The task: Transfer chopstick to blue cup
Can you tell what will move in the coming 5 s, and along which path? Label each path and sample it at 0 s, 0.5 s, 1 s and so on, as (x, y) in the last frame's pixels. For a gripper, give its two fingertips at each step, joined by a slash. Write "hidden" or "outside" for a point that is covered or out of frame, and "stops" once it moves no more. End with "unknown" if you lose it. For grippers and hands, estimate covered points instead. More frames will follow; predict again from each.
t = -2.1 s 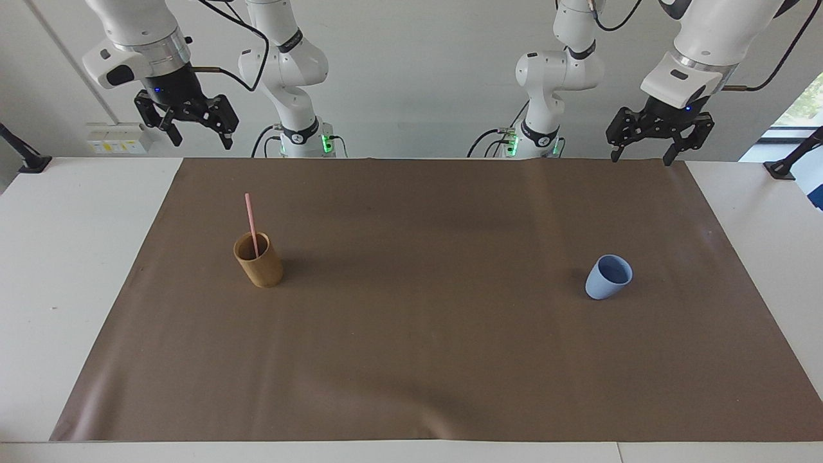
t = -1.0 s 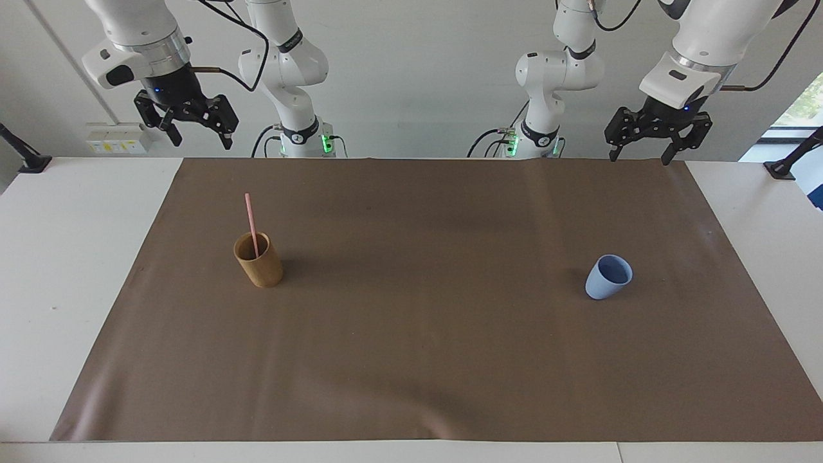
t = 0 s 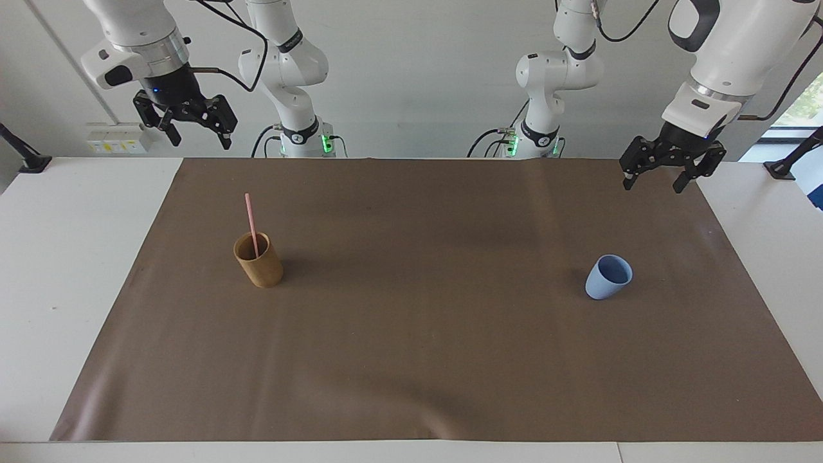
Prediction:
blue cup: (608, 277) (608, 277) (608, 277) (608, 277) (570, 277) (489, 261) (439, 245) (432, 243) stops
robot's left gripper: (630, 188)/(676, 190) (627, 240)/(669, 242) (619, 275)/(657, 276) (616, 282)/(634, 282) (599, 284)/(601, 284) (496, 267)/(498, 267) (443, 244)/(445, 244) (427, 239)/(454, 241) (473, 213)/(511, 216) (565, 180)/(608, 182) (607, 153)/(655, 156)
robot's right gripper: (180, 143)/(227, 146) (180, 143)/(227, 146) (179, 142)/(226, 146) (179, 142)/(226, 146) (179, 142)/(226, 145) (177, 142)/(224, 145) (173, 141)/(220, 145) (173, 141)/(220, 145) (181, 147)/(227, 150) (218, 187)/(259, 189) (226, 207)/(264, 206)

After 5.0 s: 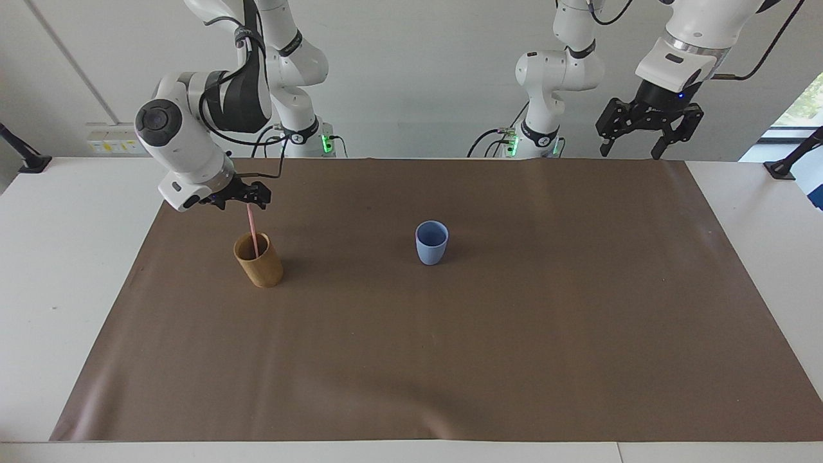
pink chopstick: (255, 235) (255, 235) (251, 233) (248, 209) (263, 179) (333, 167) (406, 177) (440, 191) (437, 199) (436, 209) (438, 217)
robot's right gripper: (226, 207)/(264, 206) (244, 207)/(259, 207) (251, 202)/(253, 202) (248, 178)/(250, 178) (252, 129)/(255, 129) (338, 122)/(341, 123) (430, 136)/(431, 137) (461, 158)/(462, 159) (456, 165)/(457, 166) (450, 169)/(457, 175) (424, 162)/(453, 178)

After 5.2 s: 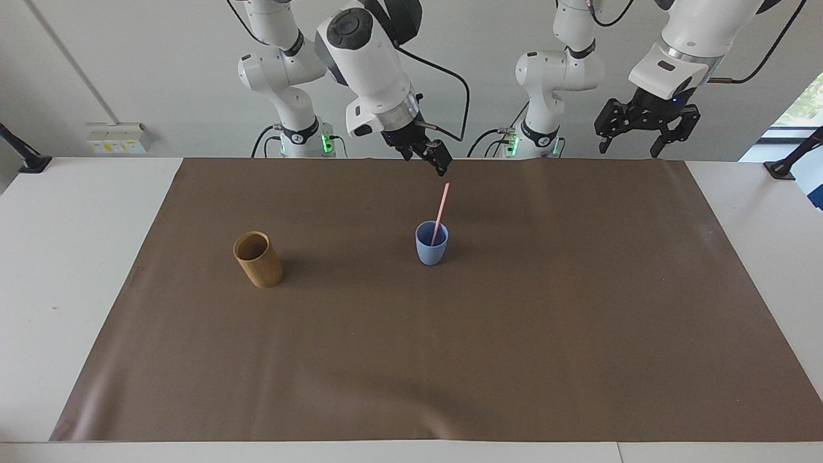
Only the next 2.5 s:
robot's right gripper: (410, 159)/(442, 172) (316, 177)/(358, 184) (272, 147)/(317, 154) (205, 128)/(252, 137) (189, 136)/(238, 140) (184, 141)/(231, 146)

